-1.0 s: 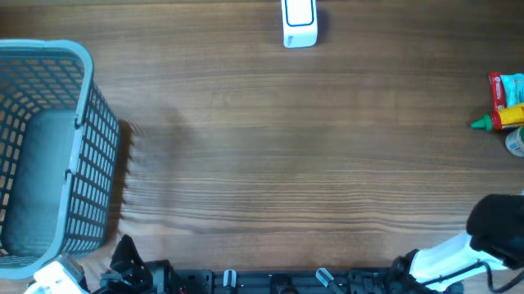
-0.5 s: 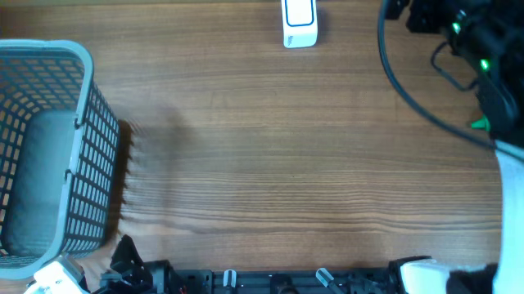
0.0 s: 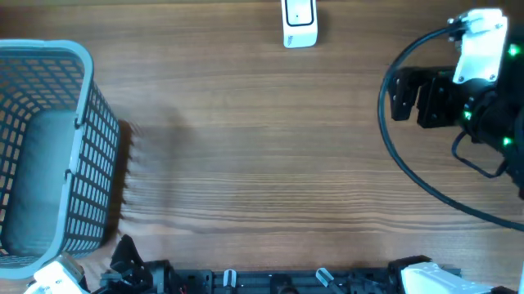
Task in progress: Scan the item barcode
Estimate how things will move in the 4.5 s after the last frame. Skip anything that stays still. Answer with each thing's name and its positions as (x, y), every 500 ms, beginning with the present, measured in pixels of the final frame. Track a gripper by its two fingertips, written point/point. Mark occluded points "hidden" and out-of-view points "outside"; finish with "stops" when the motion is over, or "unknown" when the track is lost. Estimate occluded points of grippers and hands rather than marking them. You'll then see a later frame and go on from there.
robot's left gripper: (80, 265)/(127, 237) (80, 265)/(127, 237) (81, 265)/(127, 237) (80, 265)/(127, 237) (80, 265)/(127, 237) (81, 264)/(128, 237) (115, 170)/(163, 167) (136, 155)/(179, 155) (136, 154)/(180, 155) (140, 155)/(183, 156)
robot's right gripper: (387, 77)/(447, 72) (402, 64)/(467, 53) (407, 138)/(463, 134) (390, 149)/(435, 149) stops

